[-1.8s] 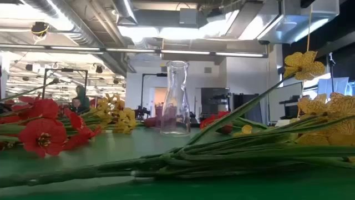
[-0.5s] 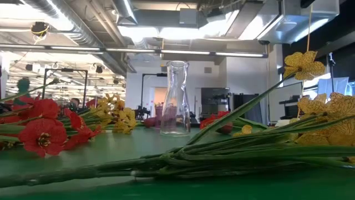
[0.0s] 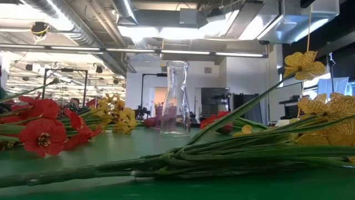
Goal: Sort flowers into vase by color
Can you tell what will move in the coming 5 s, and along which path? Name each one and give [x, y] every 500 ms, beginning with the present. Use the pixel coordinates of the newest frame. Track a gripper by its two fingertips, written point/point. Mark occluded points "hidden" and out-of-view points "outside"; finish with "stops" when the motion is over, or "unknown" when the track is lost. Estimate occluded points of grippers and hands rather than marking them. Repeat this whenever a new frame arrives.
robot's left gripper: outside outside outside [115, 1]/[115, 1] [90, 11]/[90, 11] [75, 41]/[77, 37] [54, 53]/[58, 47] [55, 95]/[57, 90] [49, 114]/[50, 112] [71, 97]/[71, 96] [70, 95]/[69, 90]

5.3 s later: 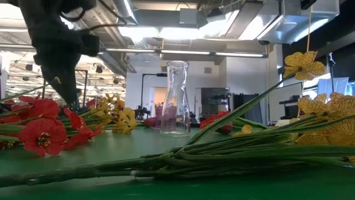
small yellow flower bunch: [95, 116] [95, 116] [96, 114] hidden hidden hidden [187, 25] [186, 34] [189, 44] [192, 54] [183, 52]
robot's left gripper: [72, 104]/[74, 101] [55, 129]/[59, 133] [64, 131]/[65, 132] [100, 59]/[100, 59] outside outside [190, 11]/[190, 11] [192, 26]/[192, 25] [190, 39]/[191, 32] [182, 40]/[184, 25] [164, 9]/outside

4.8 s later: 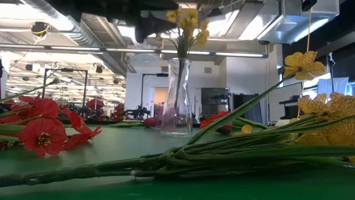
robot's left gripper: [175, 23]/[176, 6] outside [120, 4]/outside [117, 15]/[118, 2] [117, 16]/[118, 3] [117, 14]/outside [115, 9]/outside outside outside [92, 16]/outside [95, 20]/[87, 0]
robot's right gripper: outside outside [274, 9]/[274, 10] [302, 33]/[302, 35] outside/[354, 66] outside outside outside outside [314, 77]/[314, 77] outside

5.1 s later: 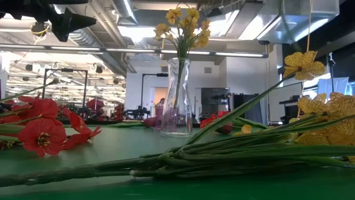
small yellow flower bunch: [182, 52] [180, 52] [178, 51] [174, 50] [169, 49] stops
pale yellow tulip: hidden hidden [179, 22] [179, 35] [180, 49] [182, 58] [183, 63] stops
robot's left gripper: [95, 20]/[87, 0] [95, 21]/[87, 1] [95, 24]/[87, 4] [95, 24]/[87, 5] [94, 28]/[86, 9] stops
robot's right gripper: outside outside outside outside outside outside outside/[262, 10] outside outside [307, 69]/[314, 80] [268, 111]/[271, 111]

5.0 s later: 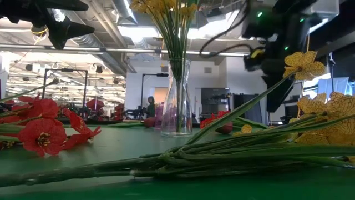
red tulip: [252, 127] [252, 127] [252, 123] [244, 91] [215, 28] [190, 26] [183, 43] [180, 53] [179, 58] [179, 61] [180, 66]
robot's left gripper: [94, 29]/[87, 8] [94, 29]/[86, 8] [94, 29]/[86, 8] [94, 29]/[86, 8] [94, 28]/[88, 8] [97, 20]/outside [98, 28]/[96, 11] [98, 33]/[97, 16] stops
robot's right gripper: [268, 111]/[271, 111] [277, 138]/[275, 134] [274, 133]/[274, 133] [261, 102]/[261, 102] [216, 22]/[216, 22] [195, 25]/[195, 25] [181, 35]/[181, 35] [177, 43]/[177, 43] [175, 50]/[175, 50] [175, 56]/[175, 56] [173, 60]/[175, 64]

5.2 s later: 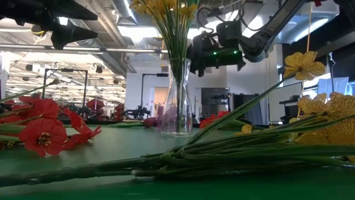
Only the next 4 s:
red tulip: [180, 68] [189, 72] [198, 77] stops
red flower bunch: [229, 122] [229, 122] [229, 122] [229, 122] [229, 121] [229, 117] [231, 112] hidden hidden
robot's left gripper: [98, 34]/[97, 18] [97, 36]/[98, 20] [97, 36]/[98, 21] [97, 36]/[98, 21] [97, 36]/[98, 21] [97, 36]/[98, 21] [97, 36]/[98, 21] [102, 10]/outside outside
robot's right gripper: [173, 58]/[175, 64] [188, 51]/[191, 59] [212, 35]/[218, 39] [240, 84]/[248, 84] [238, 121]/[244, 121] [239, 128]/[242, 128] [235, 94]/[235, 94] [223, 23]/[223, 23] outside

